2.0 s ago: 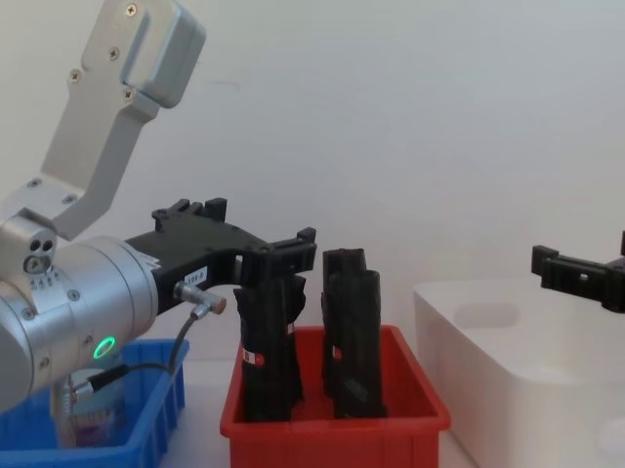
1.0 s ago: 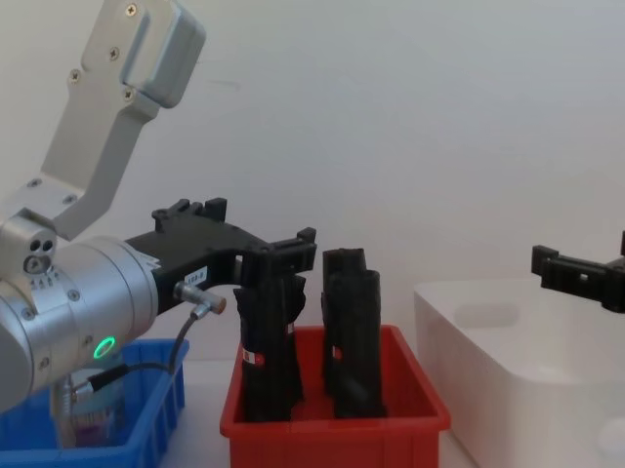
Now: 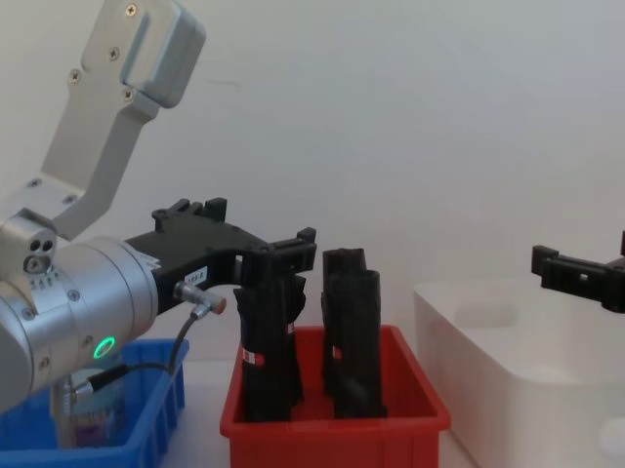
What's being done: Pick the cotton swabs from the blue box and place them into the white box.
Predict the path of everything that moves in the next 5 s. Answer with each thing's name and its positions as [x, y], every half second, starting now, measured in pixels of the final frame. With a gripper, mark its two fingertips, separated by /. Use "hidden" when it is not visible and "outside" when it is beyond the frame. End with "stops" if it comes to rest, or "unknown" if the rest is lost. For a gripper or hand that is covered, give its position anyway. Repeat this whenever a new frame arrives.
black folded umbrella: [356, 344] [356, 344] [356, 344] [356, 344] [356, 344] [356, 344] [356, 344] [356, 344] [356, 344] [356, 344] [355, 331]
right gripper: [539, 260]/[623, 245] [539, 260]/[623, 245] [496, 259]/[578, 243] [432, 254]/[503, 238] [375, 254]/[436, 239] [346, 273]/[402, 258] [330, 289]/[381, 273] [322, 303]/[369, 286] [313, 311]/[358, 292] [310, 313]/[352, 296] [320, 297]/[351, 286]

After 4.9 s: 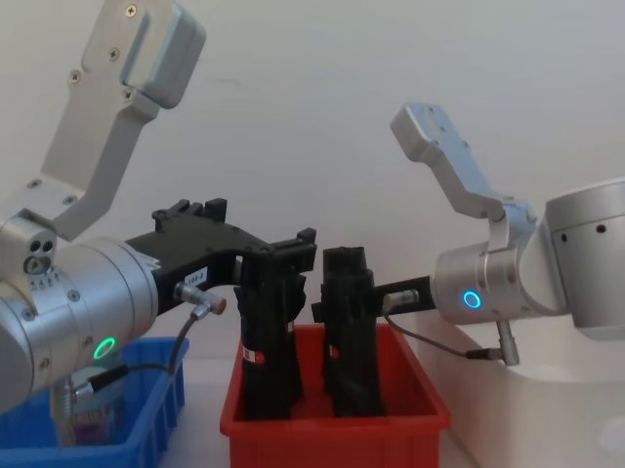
black folded umbrella: [353, 344] [367, 277] [382, 210] [413, 148] [497, 130] [527, 213] [527, 353] hidden hidden hidden hidden
left gripper: [217, 212]/[308, 244] [217, 212]/[308, 244] [217, 212]/[308, 244] [217, 212]/[308, 244] [217, 212]/[308, 244] [217, 212]/[308, 244] [208, 213]/[299, 244] [163, 217]/[256, 247] [120, 243]/[212, 267] [93, 284]/[183, 301] [75, 301]/[164, 314]
right gripper: [316, 312]/[347, 299] [336, 239]/[367, 230] [355, 166]/[387, 161] [390, 100]/[423, 100] [474, 83]/[512, 86] [499, 144]/[543, 145] [479, 189]/[544, 188] [474, 200]/[538, 199] [471, 207]/[534, 207] stops

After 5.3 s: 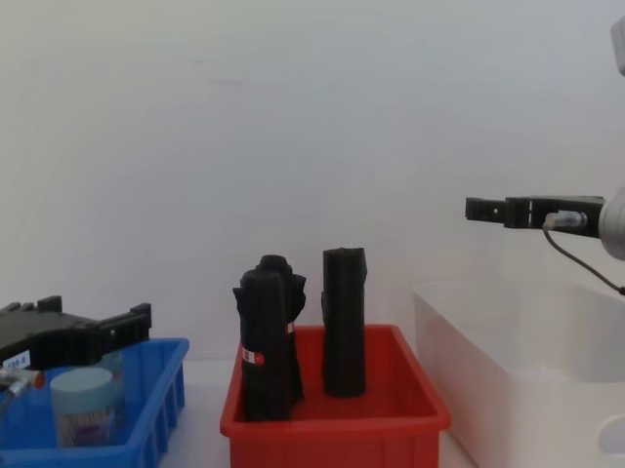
cotton swab jar with blue lid: [86, 415] [86, 415] [86, 415] [86, 415] [86, 415] [86, 415] [87, 414] [89, 412] [101, 344] [157, 226] [262, 145]
left gripper: [52, 309]/[142, 318] [28, 342]/[116, 346] [31, 361]/[114, 366] [36, 371]/[116, 377] [42, 379]/[119, 385] [47, 388]/[122, 394] [50, 389]/[121, 395] [53, 388]/[119, 394] [70, 314]/[131, 320] [123, 197]/[186, 202] [230, 116]/[291, 119]
right gripper: [471, 210]/[534, 209] [471, 210]/[534, 209] [471, 210]/[534, 209] [471, 210]/[534, 209] [471, 210]/[534, 209] [471, 210]/[534, 209] [471, 210]/[534, 209] [471, 210]/[534, 209] [471, 210]/[534, 209] [464, 210]/[529, 209] [430, 214]/[496, 209]

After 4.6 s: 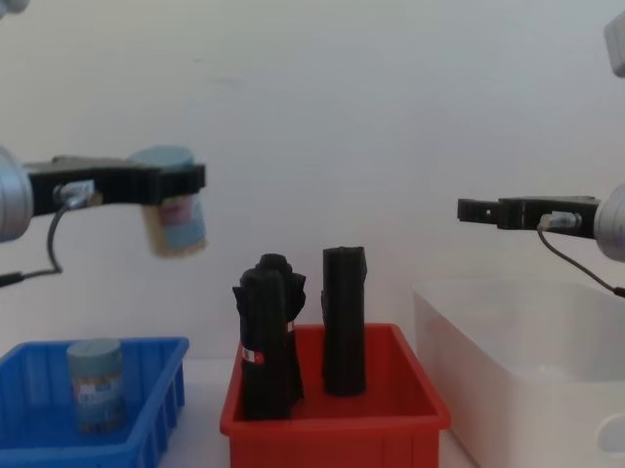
cotton swab jar with blue lid: [170, 201] [285, 131] [328, 120] [371, 110] [395, 107] [405, 111] [408, 116] [403, 126] [400, 132] [405, 131] [411, 127]
left gripper: [135, 173]/[198, 177] [254, 101]/[314, 104] [299, 91]/[359, 93] [345, 81]/[404, 81] [370, 79]/[429, 78] [380, 82]/[439, 82] [384, 87]/[443, 86] [378, 97]/[437, 97] [375, 104]/[434, 104] [371, 104]/[436, 107] [365, 103]/[439, 108]
right gripper: [463, 211]/[527, 209] [422, 214]/[488, 209] [417, 221]/[481, 207] [412, 227]/[474, 205] [401, 233]/[459, 205] [386, 235]/[441, 205] [372, 220]/[428, 193] [362, 190]/[421, 167] [358, 177]/[418, 156] [363, 173]/[419, 154] [371, 170]/[421, 154]

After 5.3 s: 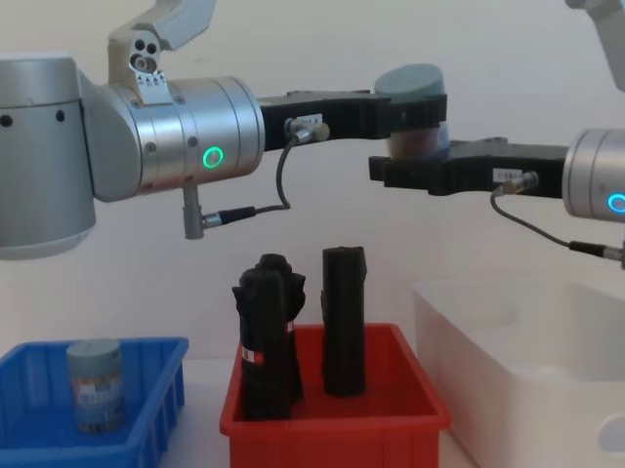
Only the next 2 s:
cotton swab jar with blue lid: [415, 125] [471, 123] [537, 148] [573, 363] [573, 371]
right gripper: [375, 169]/[422, 153] [430, 164]/[478, 153] [494, 182]/[543, 179] [504, 234]/[569, 237] [499, 259]/[563, 259]

